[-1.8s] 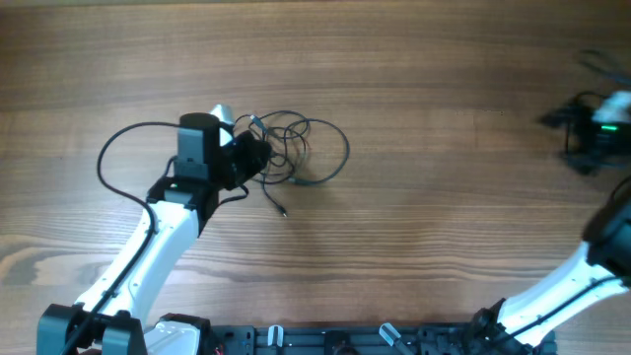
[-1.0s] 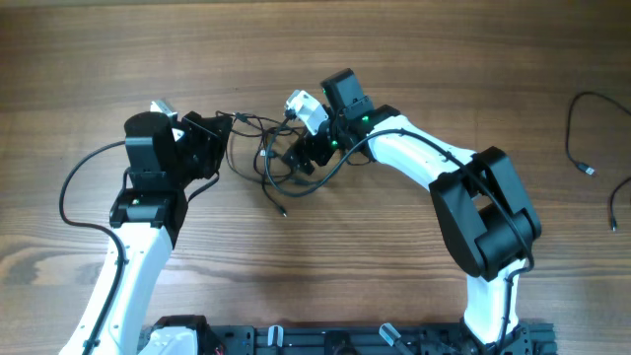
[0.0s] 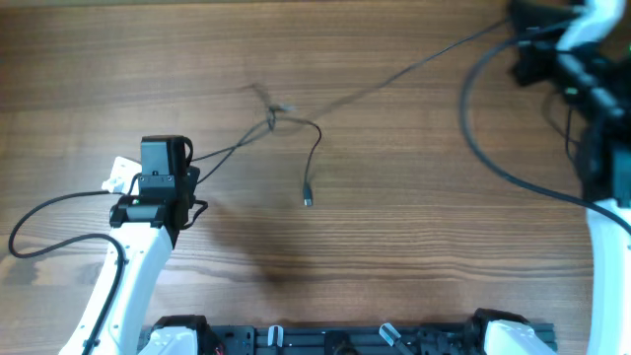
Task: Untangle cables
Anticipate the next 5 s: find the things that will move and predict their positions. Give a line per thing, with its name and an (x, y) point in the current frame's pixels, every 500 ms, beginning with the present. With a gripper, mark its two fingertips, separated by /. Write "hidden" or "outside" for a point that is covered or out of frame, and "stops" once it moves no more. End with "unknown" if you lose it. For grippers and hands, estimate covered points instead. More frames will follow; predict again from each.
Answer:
thick black cable: (254, 148) (250, 163) (246, 177) (259, 176) (261, 176) (261, 176) (261, 176) (275, 163) (279, 174) (281, 186) (296, 202)
thin black cable: (394, 77) (461, 77) (527, 77) (556, 69) (542, 65) (537, 65) (542, 57) (538, 45) stops
robot's left gripper: (175, 182)/(175, 182) (140, 218)/(140, 217) (151, 205)/(151, 205) (218, 170)/(218, 170) (228, 171)/(228, 171) (228, 169)/(228, 169) (228, 170)/(228, 169) (273, 130)/(274, 130) (294, 165)/(322, 141) (304, 199)/(300, 149) (305, 132)/(295, 82)
robot's right gripper: (516, 3)/(516, 3) outside outside outside (536, 20)/(568, 24) (491, 94)/(512, 91) (517, 56)/(517, 56) (496, 24)/(533, 36) (412, 60)/(442, 78) (373, 74)/(410, 95) (376, 80)/(414, 102)

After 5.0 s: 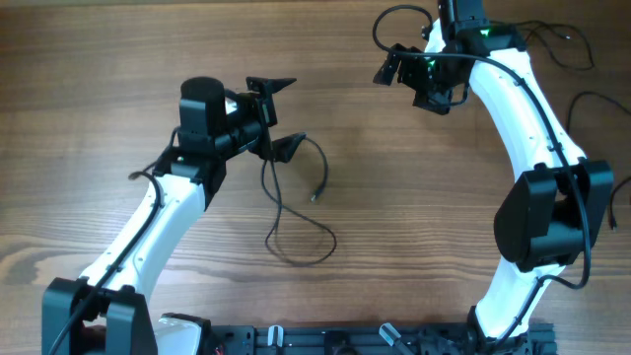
thick black cable: (296, 202) (296, 202) (296, 202) (304, 202) (439, 128) (439, 126) (449, 116) (466, 106) (493, 91) (496, 97) (500, 96)
robot's left gripper: (305, 132)/(295, 82) (147, 174)/(139, 123) (137, 191)/(130, 140) (141, 200)/(135, 148) (141, 201)/(136, 149) (146, 203)/(141, 151) (150, 203)/(148, 151) (146, 208)/(150, 156) (145, 208)/(151, 157) (144, 205)/(149, 153) (142, 202)/(147, 151)
robot's right gripper: (376, 80)/(414, 102) (280, 166)/(317, 151) (273, 214)/(289, 201) (293, 197)/(293, 196) (465, 83)/(466, 83) (431, 93)/(468, 69) (359, 146)/(395, 135) (395, 150)/(395, 150) (479, 55)/(480, 55) (487, 83)/(518, 63) (533, 23)/(534, 23)

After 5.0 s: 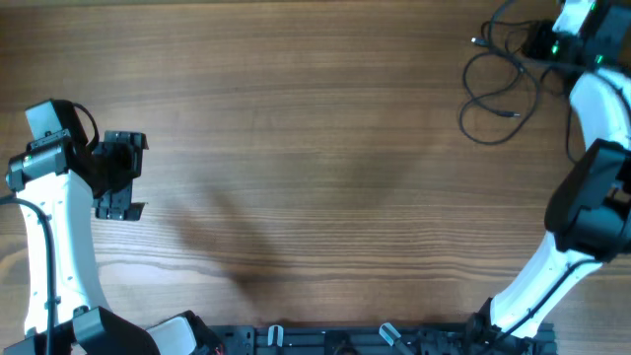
thin black cable: (538, 42) (538, 42) (567, 57) (590, 69) (593, 72) (595, 74) (592, 67) (586, 57) stops
robot's right gripper: (533, 23)/(534, 23) (508, 38)/(508, 38) (590, 63)/(591, 63) (590, 74)/(590, 74) (617, 67)/(617, 67) (610, 93)/(611, 93) (587, 64)/(587, 64) (571, 92)/(571, 92) (581, 82)/(582, 83) outside (500, 82)/(585, 61)

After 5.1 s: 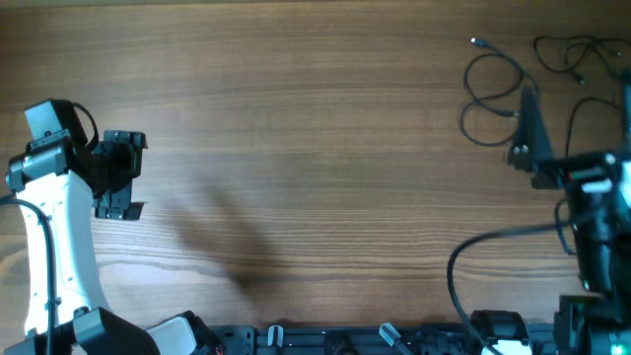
robot's left gripper: (142, 201)/(147, 150) (142, 201)/(147, 150) (142, 201)/(147, 150) (142, 201)/(147, 150) (142, 201)/(146, 150) (142, 201)/(146, 150) (142, 201)/(146, 150) (142, 201)/(146, 150) (147, 190)/(158, 137) (133, 279)/(165, 250) (166, 201)/(211, 192)
robot's right gripper: (528, 88)/(625, 69) (571, 248)/outside (560, 280)/outside (540, 251)/outside (466, 177)/(528, 169) (457, 185)/(514, 177) (470, 180)/(527, 181) stops

